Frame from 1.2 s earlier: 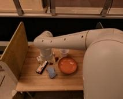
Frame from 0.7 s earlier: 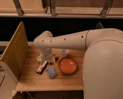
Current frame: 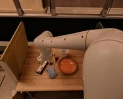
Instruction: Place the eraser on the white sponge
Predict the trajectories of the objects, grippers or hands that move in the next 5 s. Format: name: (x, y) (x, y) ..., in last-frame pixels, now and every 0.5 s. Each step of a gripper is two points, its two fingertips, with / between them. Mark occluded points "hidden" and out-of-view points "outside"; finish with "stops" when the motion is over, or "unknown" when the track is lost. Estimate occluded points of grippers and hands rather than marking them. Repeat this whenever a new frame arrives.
robot's right gripper: (43, 65)/(55, 64) (43, 65)/(55, 64) (43, 64)/(55, 63) (43, 61)/(54, 58) (42, 62)/(53, 59) (37, 68)/(48, 64) (37, 69)/(47, 64) (37, 69)/(46, 64) (37, 69)/(47, 65) (40, 68)/(44, 66) (40, 67)/(43, 66)

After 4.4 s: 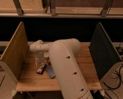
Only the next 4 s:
black eraser with printed label: (42, 67) (42, 67) (42, 66) (42, 66) (49, 69) (50, 71) stops
robot's right gripper: (39, 68)/(45, 66) (40, 67)/(43, 66) (38, 65)/(41, 64) (42, 64)/(45, 63) (50, 67)/(53, 66) (50, 69)/(53, 68) (51, 69)/(54, 68) (49, 69)/(55, 67) (46, 70)/(58, 66)

